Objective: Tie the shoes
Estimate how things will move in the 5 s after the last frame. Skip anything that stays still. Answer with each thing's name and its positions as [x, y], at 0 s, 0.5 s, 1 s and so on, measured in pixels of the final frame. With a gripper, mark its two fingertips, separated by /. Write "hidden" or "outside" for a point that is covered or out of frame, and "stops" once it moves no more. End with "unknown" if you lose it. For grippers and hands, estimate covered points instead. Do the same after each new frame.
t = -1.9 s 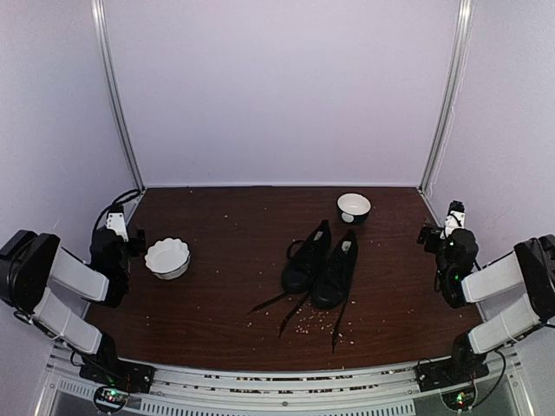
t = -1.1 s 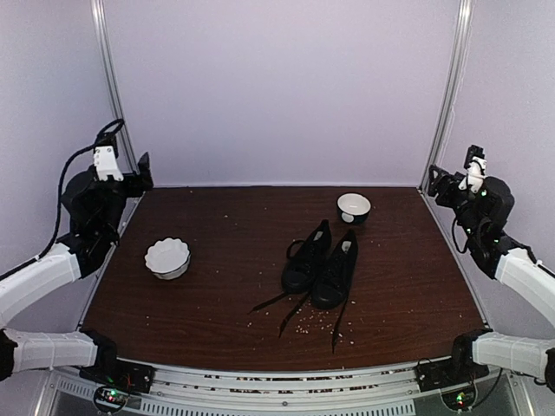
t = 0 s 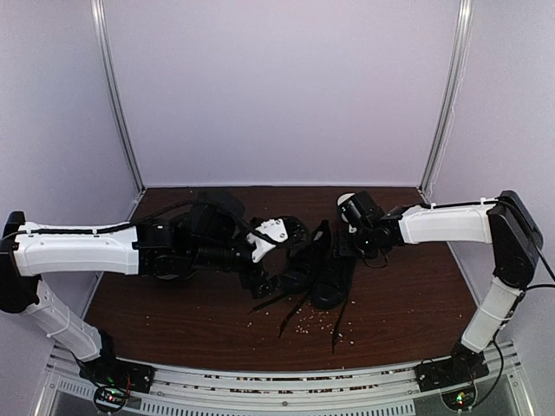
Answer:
robot's left gripper: [282, 240]/[295, 280] [289, 254]/[304, 288] [292, 276]/[298, 298] [280, 257]/[286, 275] [269, 243]/[276, 263] [290, 256]/[297, 276] [304, 272]/[306, 292] [322, 297]/[322, 317] [283, 279]/[291, 308] [275, 301]/[284, 327] [276, 300]/[286, 326]
robot's right gripper: [334, 249]/[355, 250] [341, 252]/[345, 252] [333, 240]/[339, 238] [347, 252]/[360, 249] [347, 238]/[372, 238] [359, 241]/[390, 243] [353, 248]/[370, 250] [330, 262]/[347, 262] [349, 271]/[379, 266] [338, 321]/[365, 311] [340, 337]/[350, 333]

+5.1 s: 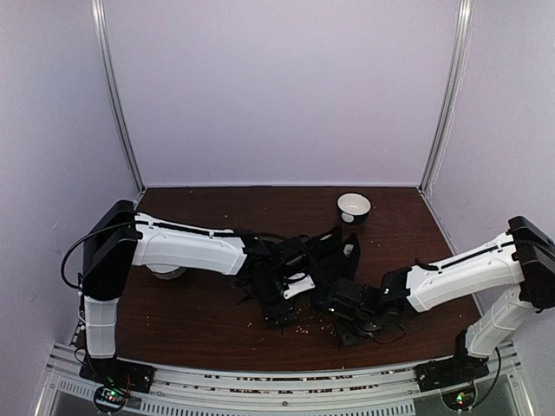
robot's left gripper: [276, 300]/[286, 326] [284, 311]/[284, 312] [275, 306]/[277, 311] [286, 302]/[295, 319] [280, 317]/[281, 318] [279, 303]/[279, 303] [312, 287]/[312, 287] [315, 301]/[315, 301] [308, 285]/[308, 285] [294, 235]/[294, 235] [292, 233]/[292, 233]
robot's right gripper: [344, 336]/[351, 333] [377, 325]/[377, 325] [382, 311]/[385, 310] [369, 325]/[384, 320] [375, 321]/[375, 321] [387, 296]/[387, 296] [364, 281]/[364, 281] [344, 291]/[344, 291] [359, 289]/[359, 289] [372, 278]/[389, 277] [356, 301]/[371, 295]

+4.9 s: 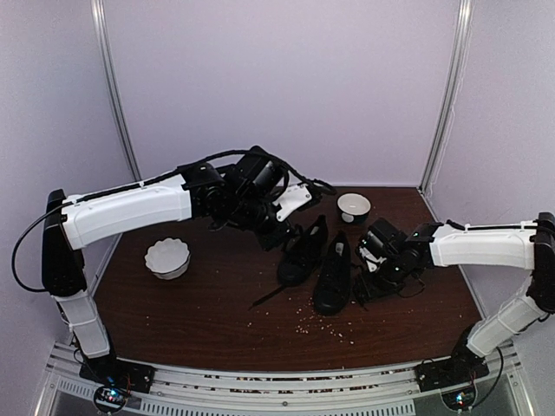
robot's left gripper: [292, 234]/[292, 234] [291, 232]/[291, 232] [294, 229]/[294, 229] [295, 251]/[295, 251] [307, 249]/[307, 249] [312, 246]/[312, 246] [311, 235]/[311, 235] [312, 234]/[312, 234] [302, 235]/[304, 254] [315, 253]/[314, 272] [321, 252]/[320, 263]
robot's right gripper: [358, 297]/[375, 291] [360, 301]/[360, 301] [371, 250]/[371, 250] [312, 217]/[312, 217] [293, 228]/[306, 227] [315, 230]/[326, 227] [313, 238]/[321, 231] [313, 235]/[313, 235] [327, 233]/[327, 233] [335, 236]/[335, 236] [337, 237]/[337, 237]

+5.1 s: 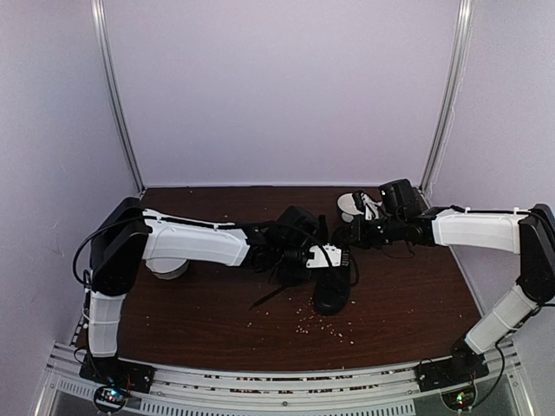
robot's left gripper: [320, 253]/[319, 261] [322, 253]/[322, 253] [326, 247]/[326, 247] [328, 246]/[328, 246] [329, 241]/[329, 241] [328, 242]/[328, 242] [327, 243]/[327, 243] [326, 241]/[326, 241] stops
robot's right gripper: [337, 238]/[337, 238] [339, 246]/[339, 246] [344, 252]/[344, 252] [337, 255]/[337, 255] [341, 251]/[349, 249] [348, 247]/[357, 244] [352, 264]/[361, 261] [332, 258]/[340, 254] [334, 262]/[335, 261] [341, 233]/[341, 233] [339, 213]/[339, 213]

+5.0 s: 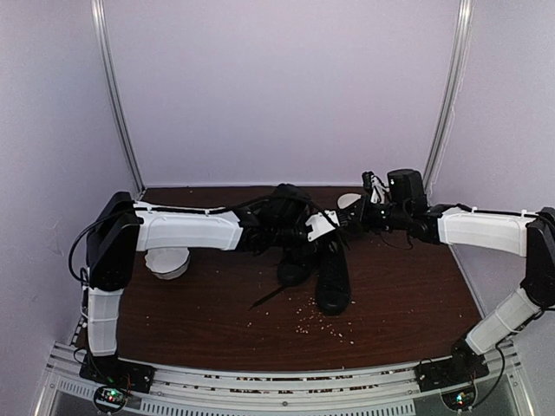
robot's left gripper: [324, 237]/[324, 237] [324, 236]/[324, 236] [321, 240]/[321, 240] [319, 241]/[319, 241] [320, 242]/[320, 242] [318, 241]/[318, 241] [317, 241]/[317, 241] [317, 244]/[317, 244] [320, 247]/[320, 247] [320, 251]/[320, 251] [320, 253]/[320, 253]
robot's right gripper: [339, 214]/[339, 214] [335, 212]/[335, 212] [331, 212]/[331, 212] [329, 210]/[329, 210] [331, 212]/[331, 212] [323, 209]/[323, 209] [325, 213]/[325, 213] [329, 221]/[329, 221] [331, 228]/[331, 228] [329, 247]/[329, 247] [328, 247]/[328, 247]

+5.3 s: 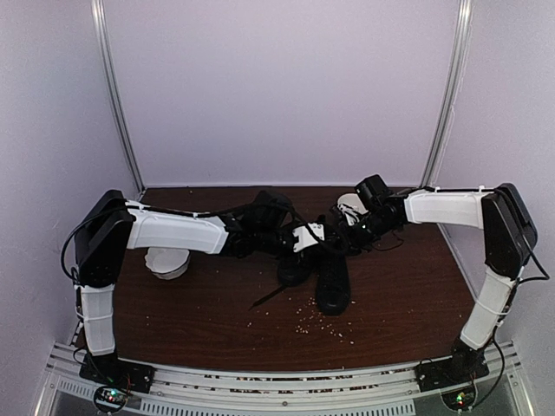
robot's left gripper: [321, 252]/[321, 252] [321, 254]/[321, 254] [322, 254]/[322, 254] [323, 253]/[323, 253] [323, 252]/[323, 252] [320, 250]/[320, 250] [318, 246]/[318, 246] [320, 244]/[320, 244] [321, 243]/[321, 243] [320, 241]/[320, 241] [318, 241]/[325, 258]
robot's right gripper: [329, 254]/[329, 254] [324, 258]/[324, 258] [326, 260]/[327, 260] [330, 262]/[336, 261] [340, 248]/[347, 246] [340, 267]/[347, 266] [325, 257]/[329, 257] [325, 258]/[330, 258] [321, 257]/[324, 257] [328, 256]/[328, 256] [344, 268]/[344, 268]

